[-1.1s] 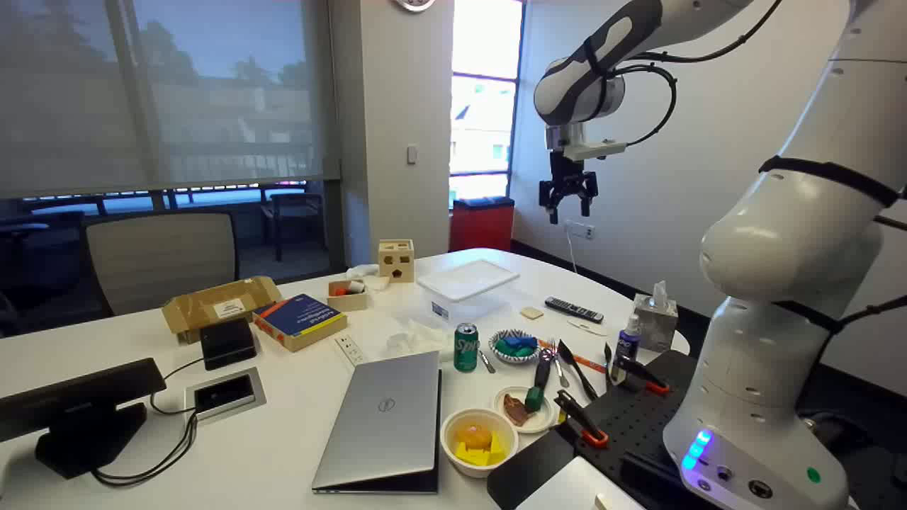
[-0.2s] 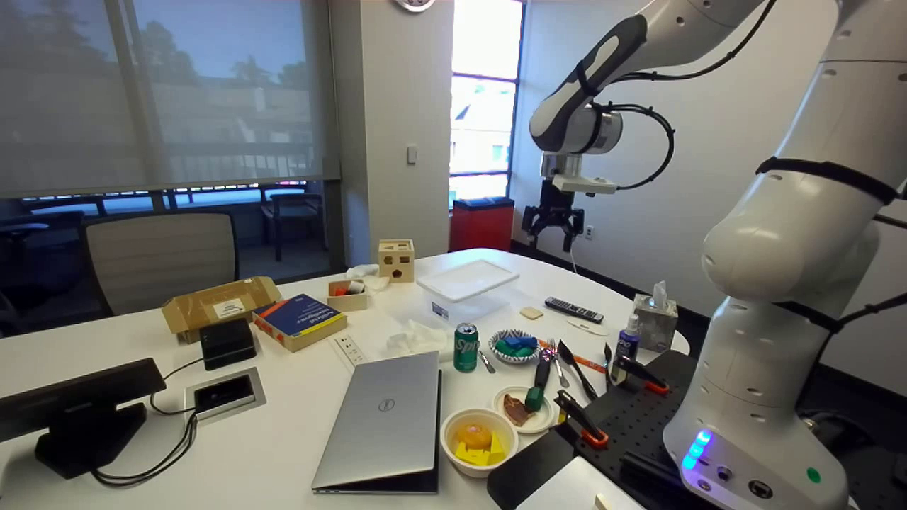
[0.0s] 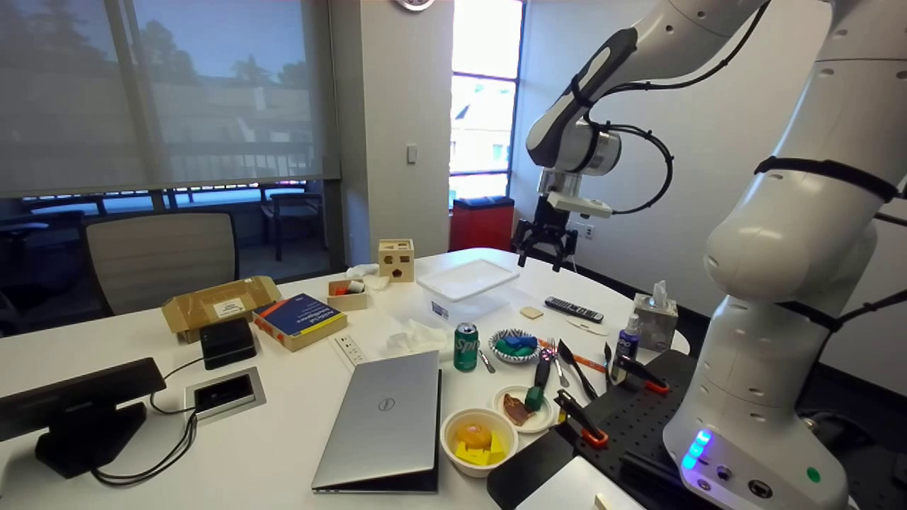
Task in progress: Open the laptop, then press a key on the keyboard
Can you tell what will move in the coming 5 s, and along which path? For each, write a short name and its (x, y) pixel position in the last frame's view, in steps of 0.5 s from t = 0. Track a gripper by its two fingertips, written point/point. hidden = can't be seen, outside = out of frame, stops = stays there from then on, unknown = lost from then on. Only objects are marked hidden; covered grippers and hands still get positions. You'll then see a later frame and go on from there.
gripper: (554, 271)/(522, 267) (527, 309)/(495, 294) (492, 342)/(462, 323) (473, 379)/(444, 361) (455, 394)/(427, 376) (439, 398)/(411, 381) (431, 393)/(404, 376) (427, 389)/(403, 372) (419, 372)/(396, 357) (400, 353)/(379, 340) (379, 339)/(359, 330)

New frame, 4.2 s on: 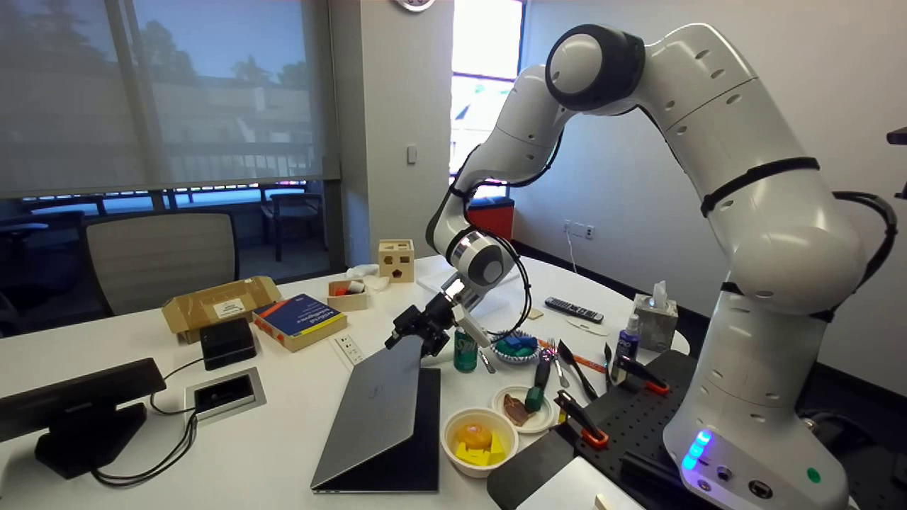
silver Dell laptop: (383, 422) (378, 420) (373, 417) (368, 415) stops
gripper: (412, 363)/(390, 350) (392, 347)/(372, 336) (369, 334)/(350, 326) (343, 328)/(325, 322) (330, 328)/(311, 321) (356, 313)/(333, 309) (395, 336)/(372, 336) (403, 380)/(394, 381) (400, 402)/(400, 402) (394, 405)/(393, 405) (388, 412)/(388, 412)

